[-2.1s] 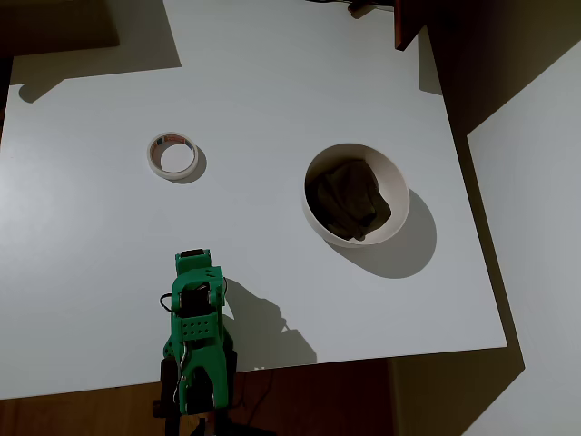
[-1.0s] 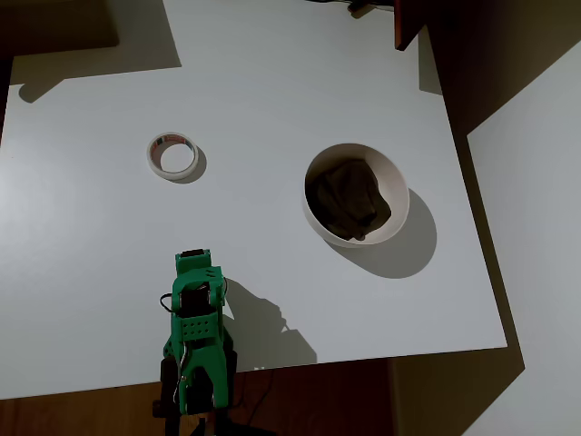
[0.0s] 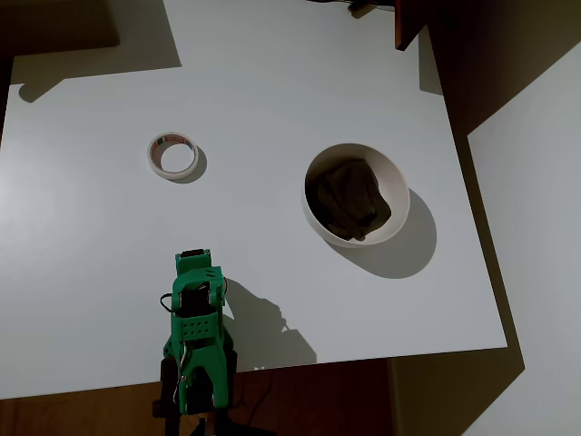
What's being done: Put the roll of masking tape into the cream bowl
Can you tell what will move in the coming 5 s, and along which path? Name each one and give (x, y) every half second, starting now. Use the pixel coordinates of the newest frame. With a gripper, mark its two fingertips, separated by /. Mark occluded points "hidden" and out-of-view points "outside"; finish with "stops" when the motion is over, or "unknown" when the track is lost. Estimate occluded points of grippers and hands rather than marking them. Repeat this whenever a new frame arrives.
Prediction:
roll of masking tape: (172, 156) (172, 156) (172, 156) (172, 156) (172, 156) (172, 156) (172, 156) (172, 156) (170, 154) (164, 148) (158, 142)
gripper: (197, 258)/(197, 258) (196, 252)/(196, 252) (192, 218)/(192, 218) (181, 179)/(181, 179) (193, 166)/(193, 165) (184, 168)/(183, 150) (185, 174)/(184, 156) (181, 182)/(180, 164) (168, 188)/(168, 172) (164, 184)/(164, 181) (160, 174)/(160, 170)

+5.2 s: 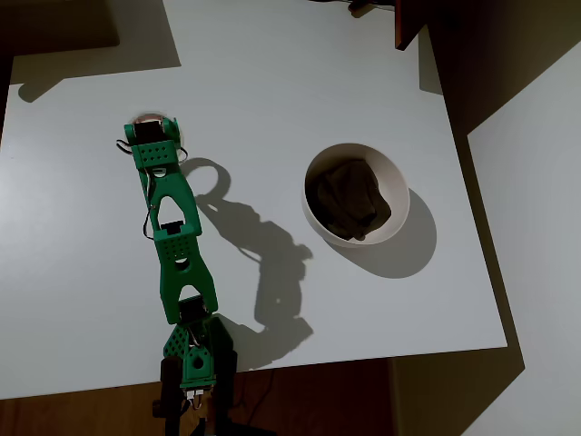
roll of masking tape: (156, 140) (171, 108) (253, 108) (317, 150) (373, 201) (372, 200) (362, 194) (354, 194) (346, 194) stops
gripper: (158, 163)/(158, 159) (167, 137)/(167, 133) (246, 136)/(246, 132) (345, 172)/(346, 168) (370, 222)/(373, 220) (361, 219)/(363, 216) (351, 208)/(353, 205) (343, 203)/(355, 183) (346, 200)/(346, 200) (343, 171)/(343, 171) (268, 147)/(268, 147)

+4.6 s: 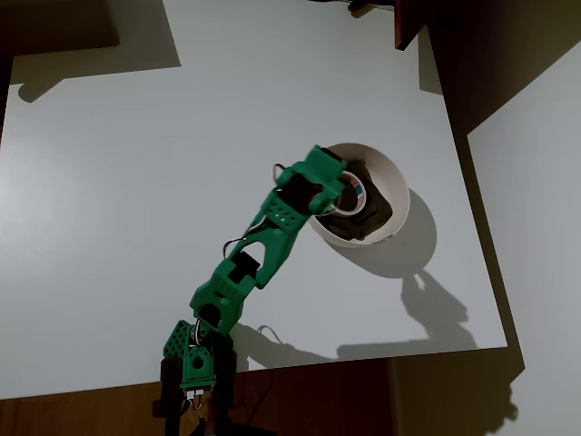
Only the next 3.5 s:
gripper: (330, 166)/(330, 166) (248, 142)/(248, 142) (171, 170)/(171, 170) (186, 207)/(186, 207) (194, 232)/(194, 232) (197, 255)/(197, 255) stops

